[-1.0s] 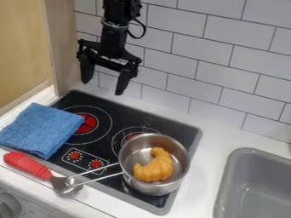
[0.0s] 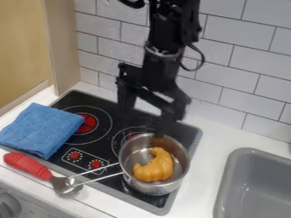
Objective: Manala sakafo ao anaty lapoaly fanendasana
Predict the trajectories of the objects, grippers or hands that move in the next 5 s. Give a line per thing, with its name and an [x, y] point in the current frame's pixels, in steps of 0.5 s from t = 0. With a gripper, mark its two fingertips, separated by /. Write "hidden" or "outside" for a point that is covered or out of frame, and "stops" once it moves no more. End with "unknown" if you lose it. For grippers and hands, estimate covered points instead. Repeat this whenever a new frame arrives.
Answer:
golden toy croissant: [155, 167] [155, 167] [154, 167] [153, 168] [149, 161] [141, 137] [131, 102] [68, 105] [42, 122] [40, 126] [39, 129]
black robot gripper: [123, 118]/[158, 136] [135, 139]/[165, 163] [139, 154]/[167, 177] [143, 161]/[166, 179] [142, 156]/[163, 175] [133, 133]/[156, 150] [121, 100]/[146, 111] [58, 105]/[85, 112] [32, 122]/[59, 129] [23, 119]/[56, 124] [18, 116]/[54, 122]

